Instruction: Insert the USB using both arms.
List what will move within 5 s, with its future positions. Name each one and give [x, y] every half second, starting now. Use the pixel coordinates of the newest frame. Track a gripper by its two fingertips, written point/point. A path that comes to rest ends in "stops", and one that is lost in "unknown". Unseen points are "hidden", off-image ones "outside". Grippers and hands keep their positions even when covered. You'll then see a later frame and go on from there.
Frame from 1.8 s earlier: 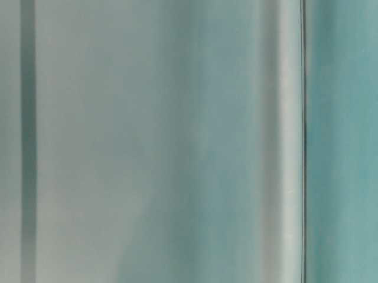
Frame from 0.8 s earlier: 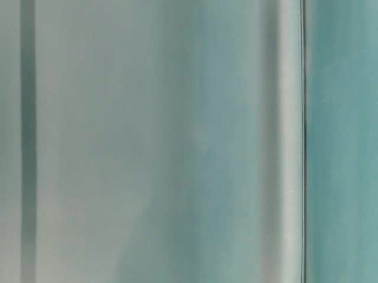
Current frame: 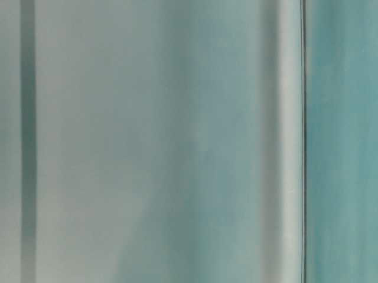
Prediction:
left gripper: outside outside outside [350, 280]/[346, 279] [347, 275]/[343, 272] [355, 262]/[351, 260] [368, 257]/[365, 255] [377, 248]/[377, 248] [377, 253]/[377, 254] [377, 263]/[377, 263] [360, 265]/[356, 260]

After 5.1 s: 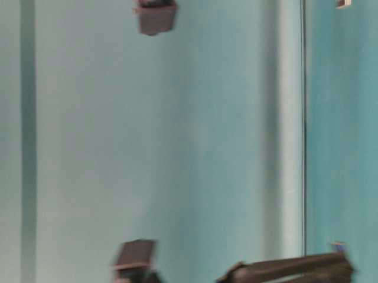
black male USB plug: [343, 2] [252, 4] [210, 11] [203, 24] [209, 43] [216, 62] [216, 75] [214, 87] [216, 91] [220, 93] [229, 93]
black female USB socket: [341, 255] [230, 275] [207, 261] [216, 233] [233, 195] [239, 168] [237, 153] [230, 142] [233, 135] [237, 127] [240, 125]
left gripper: [350, 264]/[344, 256] [226, 274]/[236, 279] [199, 259]/[215, 262] [206, 232]/[228, 233] [221, 195]/[247, 194] [226, 168]/[253, 166] [224, 152]/[251, 150] [218, 142]/[245, 140] [221, 135]/[248, 133] [224, 127]/[251, 125] [227, 125]/[254, 123]
right gripper: outside outside [190, 7]/[204, 5] [197, 18]/[212, 16] [202, 41]/[217, 36] [207, 61]/[224, 54] [207, 74]/[224, 67] [204, 88]/[223, 80] [206, 91]/[225, 83] [209, 93]/[229, 85] [218, 93]/[238, 85]

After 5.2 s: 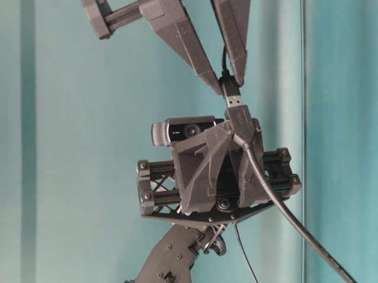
black male USB plug: [232, 93] [243, 90] [261, 94] [268, 105] [257, 103] [241, 98] [241, 95] [263, 94] [313, 93] [353, 91] hidden
black female USB socket: [242, 124] [255, 117] [271, 120] [276, 130] [265, 126] [248, 119] [249, 117] [270, 114] [321, 119] [364, 123] hidden
left gripper: [229, 124]/[255, 123] [242, 117]/[268, 115] [257, 117]/[282, 115] [258, 111]/[281, 111] [247, 107]/[270, 107] [231, 102]/[254, 100] [232, 100]/[254, 98] [256, 98]/[272, 99] [313, 101]/[317, 103] [368, 103]/[366, 104] [377, 105]/[377, 104]
right gripper: [221, 93]/[240, 85] [232, 91]/[251, 82] [250, 97]/[270, 88] [256, 106]/[278, 99] [245, 103]/[267, 97] [226, 99]/[257, 94] [220, 95]/[268, 85] [193, 62]/[241, 55] [145, 18]/[188, 17] [136, 0]/[175, 0] outside

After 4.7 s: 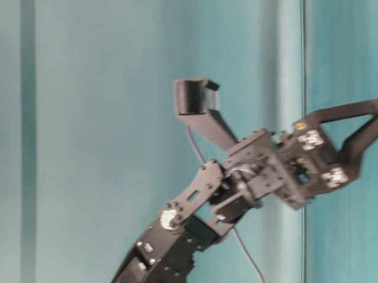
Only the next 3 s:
left gripper: [377, 104]/[377, 106] [377, 105]/[377, 102] [366, 113]/[350, 105] [263, 156]/[246, 148] [155, 241]/[146, 237] outside outside

